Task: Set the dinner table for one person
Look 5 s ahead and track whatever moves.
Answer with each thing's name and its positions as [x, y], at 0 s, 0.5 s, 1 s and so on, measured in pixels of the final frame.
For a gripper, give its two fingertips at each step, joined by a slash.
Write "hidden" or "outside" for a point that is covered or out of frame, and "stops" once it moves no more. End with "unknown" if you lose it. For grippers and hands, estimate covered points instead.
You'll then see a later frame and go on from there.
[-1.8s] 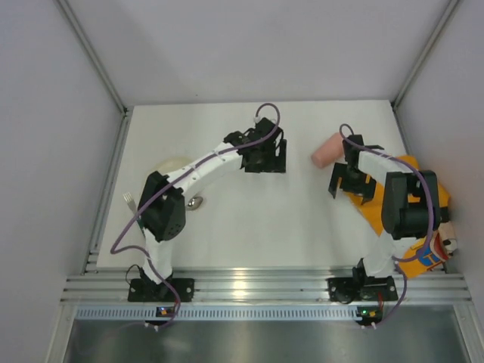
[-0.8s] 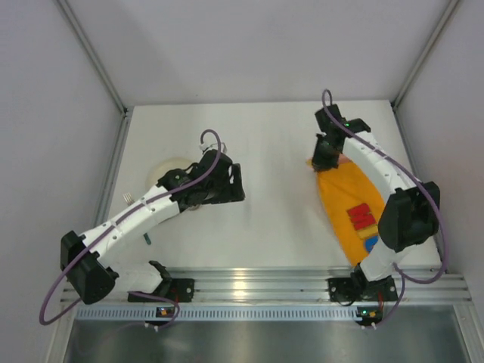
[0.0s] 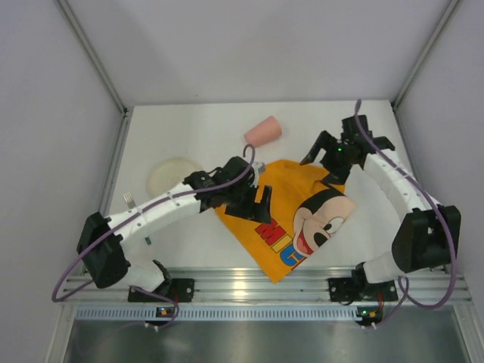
orange Mickey Mouse placemat: [286, 216] [284, 214] [283, 214] [298, 204] [317, 190] [319, 188] [318, 188] [305, 191] [280, 199] stops
pink cup: [263, 132] [260, 134] [255, 134] [249, 133] [243, 131] [238, 128] [237, 128] [238, 127] [238, 125] [235, 122] [238, 125]
robot's left gripper: [248, 218]/[270, 223] [259, 244]/[278, 253] [264, 253]/[264, 253] [242, 256]/[242, 256] [222, 230]/[244, 240] [276, 222]/[298, 233] [284, 232]/[286, 234] [275, 230]/[275, 230] [203, 201]/[226, 208] [213, 229]/[234, 235] [223, 242]/[245, 246]
robot's right gripper: [301, 164]/[321, 180] [341, 164]/[361, 179] [339, 173]/[351, 181] [342, 172]/[342, 172] [343, 123]/[362, 136] [346, 160]/[369, 175] [352, 168]/[376, 183] [351, 174]/[375, 189] [347, 187]/[370, 203] [339, 204]/[342, 206] [337, 187]/[337, 187]

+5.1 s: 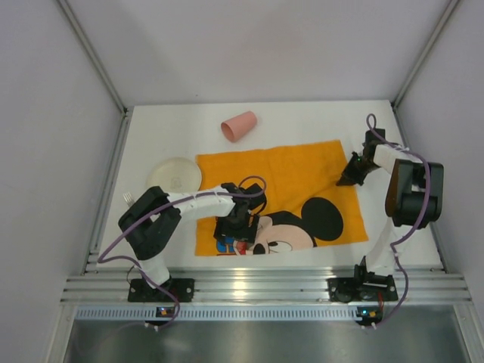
orange Mickey Mouse placemat: [278, 200] [278, 203] [278, 206] [278, 206] [278, 206] [278, 206] [278, 206] [278, 206] [277, 206] [274, 206] [269, 205]
pink cup: [239, 126] [247, 131] [253, 136] [250, 134] [245, 131] [242, 129] [239, 126] [237, 124] [239, 125] [242, 129] [244, 130]
cream plate: [175, 181] [175, 181] [175, 181] [177, 181] [187, 180] [186, 153] [244, 180] [276, 204] [273, 206] [270, 206] [264, 206]
green-handled spoon: hidden hidden [173, 213] [173, 214] [174, 215] [175, 217] [175, 217] [175, 217] [174, 217] [171, 218] [164, 221]
robot's left gripper: [224, 244]/[246, 248] [224, 209]/[248, 214] [158, 193]/[182, 185] [154, 205]/[175, 195] [166, 196]/[168, 195] [159, 169]/[159, 169] [234, 182]/[234, 182] [235, 198]/[257, 196] [212, 188]/[233, 182] [197, 191]/[217, 183] [198, 162]/[218, 152]
robot's right gripper: [338, 184]/[338, 184] [340, 194]/[340, 194] [336, 192]/[356, 204] [335, 182]/[360, 194] [339, 191]/[365, 202] [341, 193]/[368, 204] [340, 194]/[367, 205] [340, 195]/[366, 206] [334, 182]/[360, 193] [325, 172]/[350, 182] [326, 184]/[351, 196]

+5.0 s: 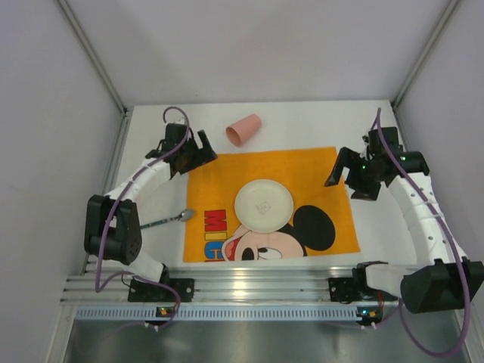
pink cup: [244, 130] [247, 132] [252, 134] [264, 114] [279, 139] [272, 141] [281, 140] [285, 140] [290, 145] [301, 148] [312, 155]
robot's left gripper: [196, 167]/[216, 158] [222, 146]/[236, 132] [241, 136]/[253, 122] [260, 105]/[260, 105] [280, 128]/[280, 128] [267, 127]/[267, 127] [276, 127]/[276, 127] [277, 130]/[277, 128] [287, 150]/[290, 135] [250, 151]/[256, 137] [207, 175]/[219, 168]
robot's right gripper: [326, 184]/[351, 196] [326, 195]/[350, 208] [330, 204]/[356, 216] [332, 192]/[358, 204] [295, 140]/[321, 144] [275, 148]/[301, 147] [268, 148]/[288, 147] [282, 151]/[283, 151] [295, 146]/[295, 146] [330, 139]/[330, 139] [327, 158]/[327, 158]

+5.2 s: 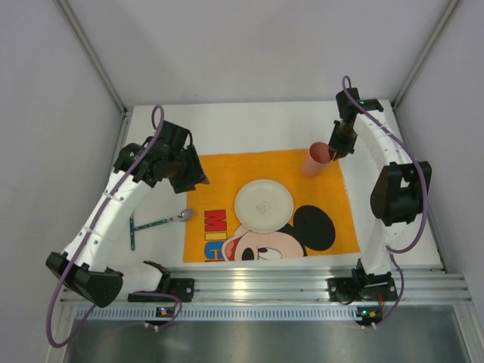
green-handled spoon: [164, 221] [164, 221] [164, 221] [164, 221] [164, 221] [164, 219] [161, 212] [161, 212] [161, 212] [161, 212] [177, 205]
robot's left gripper: [195, 187]/[207, 182] [168, 193]/[179, 187] [161, 220]/[168, 211] [175, 203]/[175, 203] [192, 207]/[192, 207] [197, 220]/[197, 220] [168, 172]/[168, 172] [150, 194]/[169, 188] [156, 208]/[171, 205] [159, 211]/[167, 210] [162, 196]/[163, 196]
robot's right gripper: [332, 158]/[333, 159] [317, 140]/[336, 146] [324, 139]/[344, 146] [322, 157]/[342, 164] [324, 162]/[343, 168] [324, 162]/[344, 168] [326, 162]/[346, 168] [326, 172]/[346, 177] [323, 171]/[342, 177] [322, 178]/[341, 183] [324, 179]/[344, 184]

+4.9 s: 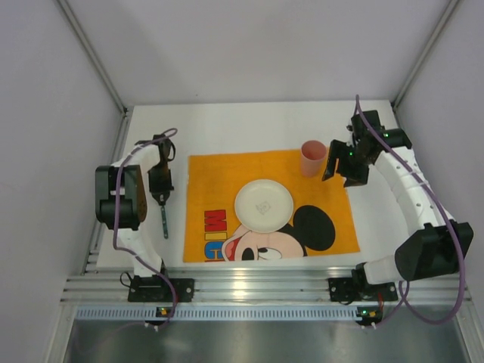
green-handled spoon: [163, 211] [264, 168] [313, 201] [324, 213] [331, 213] stops
green-handled fork: hidden [132, 222] [132, 222] [132, 222] [132, 222] [132, 222] [132, 222] [136, 220] [163, 194] [212, 206] [219, 212]
robot's left gripper: [161, 204]/[163, 204] [259, 155]/[260, 154] [319, 198]/[320, 198] [315, 202]/[326, 201] [257, 174]/[271, 172] [134, 208]/[145, 203] [127, 222]/[136, 217] [137, 221]/[138, 221] [179, 180]/[180, 179] [216, 205]/[218, 205] [215, 210]/[224, 208]
robot's right gripper: [324, 179]/[344, 184] [331, 174]/[359, 184] [346, 194]/[376, 205] [350, 201]/[380, 212] [345, 204]/[375, 215] [334, 204]/[363, 214] [331, 203]/[359, 212] [332, 194]/[361, 203] [335, 192]/[364, 201] stops

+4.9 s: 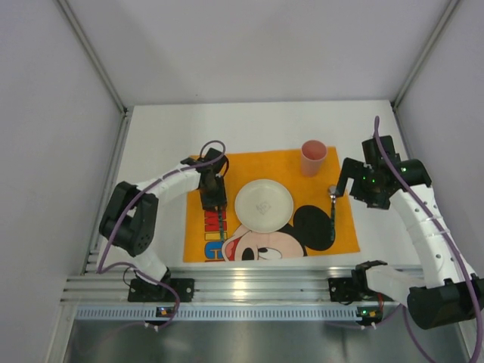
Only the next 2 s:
robot's left gripper: [216, 212]/[225, 210] [188, 171]/[205, 169] [159, 195]/[179, 194] [158, 181]/[180, 179] [158, 178]/[182, 175]
robot's right gripper: [338, 195]/[368, 204] [328, 151]/[356, 158] [362, 171]/[386, 180] [345, 169]/[369, 180] [324, 191]/[348, 199]

